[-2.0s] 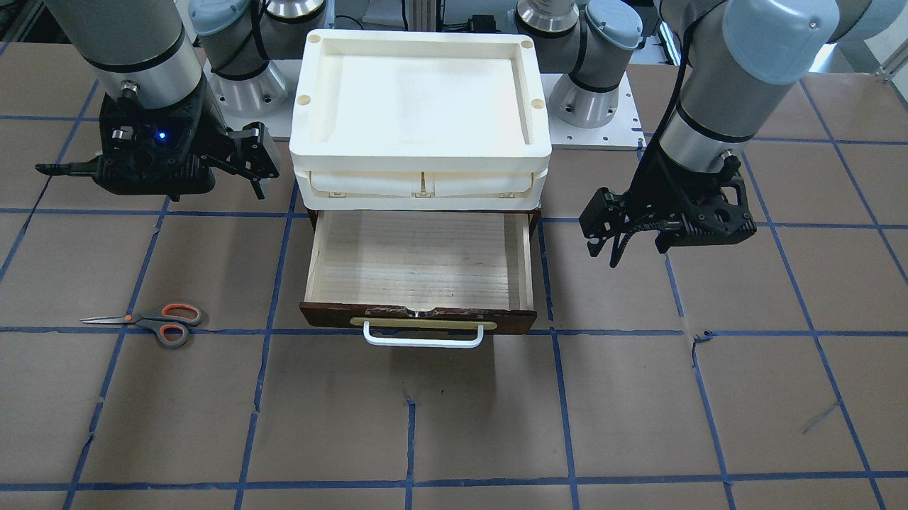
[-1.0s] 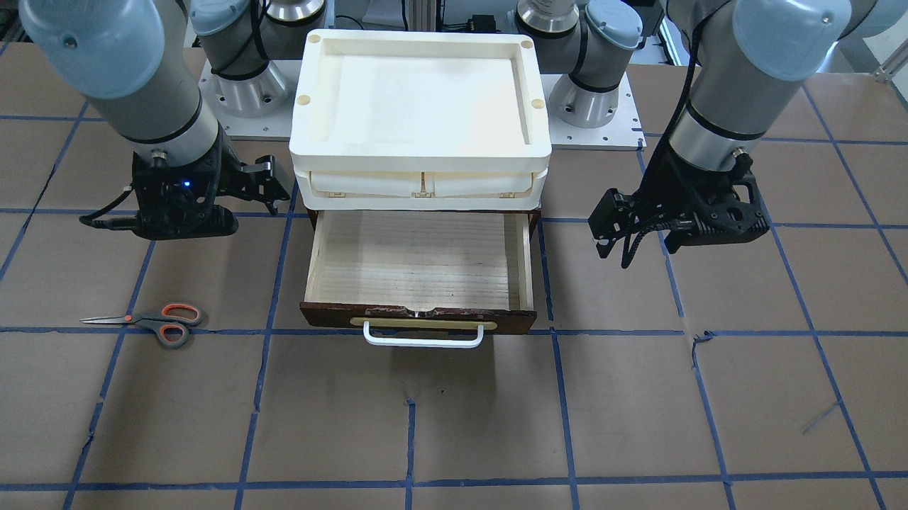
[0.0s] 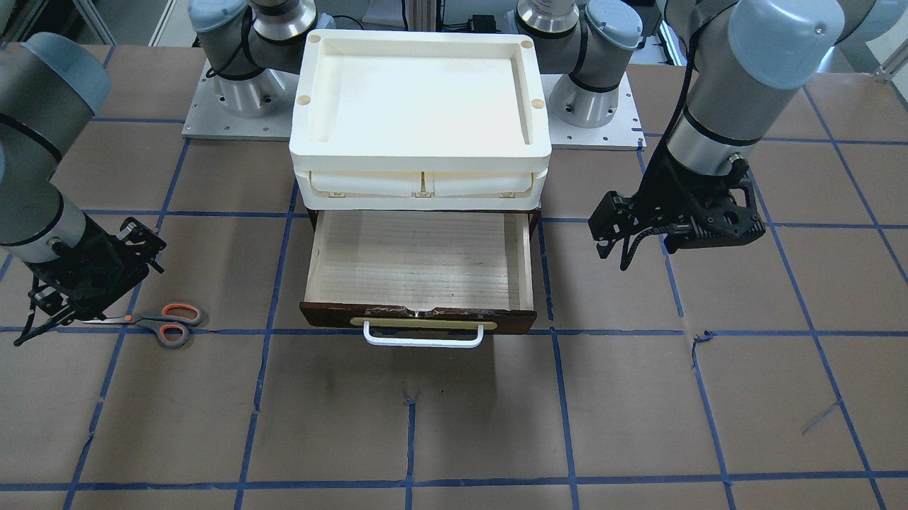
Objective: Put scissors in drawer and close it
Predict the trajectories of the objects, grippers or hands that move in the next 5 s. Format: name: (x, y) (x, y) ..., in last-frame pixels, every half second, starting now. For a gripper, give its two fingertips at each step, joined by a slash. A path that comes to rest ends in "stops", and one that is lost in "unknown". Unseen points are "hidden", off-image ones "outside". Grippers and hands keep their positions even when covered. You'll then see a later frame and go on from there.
orange-handled scissors: (153, 323) (153, 323) (153, 323) (153, 325) (153, 327) (182, 317) (221, 303) (261, 290) (343, 278) (420, 268) (434, 269)
robot's right gripper: (187, 265)/(141, 306) (185, 282)/(154, 328) (190, 293)/(170, 337) (187, 295)/(177, 338) (186, 308)/(182, 328) (168, 321)/(163, 338) (187, 314)/(179, 331) (252, 285)/(240, 304) (366, 253)/(356, 272) (418, 253)/(412, 273) (432, 254)/(430, 273)

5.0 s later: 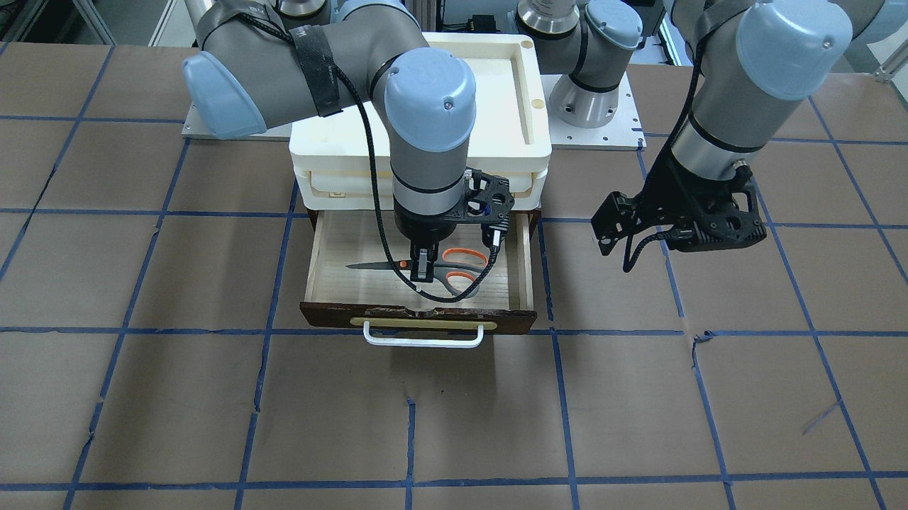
robot's left gripper: (673, 239)/(608, 246) (681, 237)/(616, 245) (681, 243)/(616, 250) (665, 271)/(602, 277) (651, 309)/(590, 315) (629, 348)/(571, 354) (593, 347)/(538, 354) (581, 330)/(527, 338) (579, 320)/(525, 329) (577, 307)/(524, 316) (570, 293)/(516, 302)
robot's right gripper: (432, 254)/(430, 273) (433, 257)/(432, 276) (433, 262)/(432, 281) (433, 262)/(430, 281) (433, 244)/(423, 289) (344, 223)/(316, 274) (276, 169)/(218, 211) (259, 172)/(188, 189) (232, 184)/(162, 190) (243, 182)/(173, 187) (244, 183)/(174, 187)

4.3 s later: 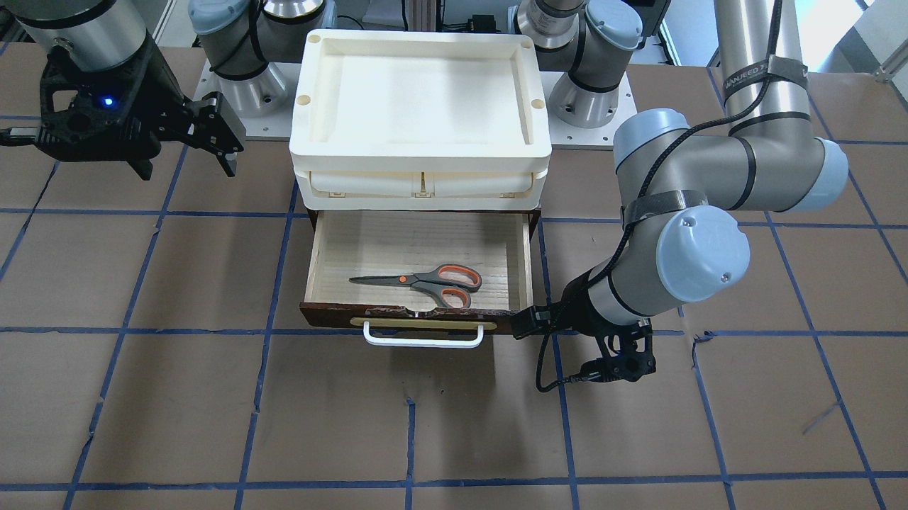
orange-handled scissors: (428, 283) (430, 274) (432, 265) (434, 255) (434, 248) hidden hidden hidden hidden hidden hidden
wooden drawer with white handle: (420, 273) (422, 265) (424, 258) (426, 250) (426, 243) (425, 235) (425, 227) (424, 219) stops
robot's left gripper: (579, 313)/(525, 323) (574, 299)/(520, 308) (567, 285)/(513, 293) (566, 273)/(512, 282) (565, 262)/(512, 272) (560, 251)/(507, 262) (548, 239)/(495, 250) (546, 228)/(493, 239) (545, 222)/(493, 232) stops

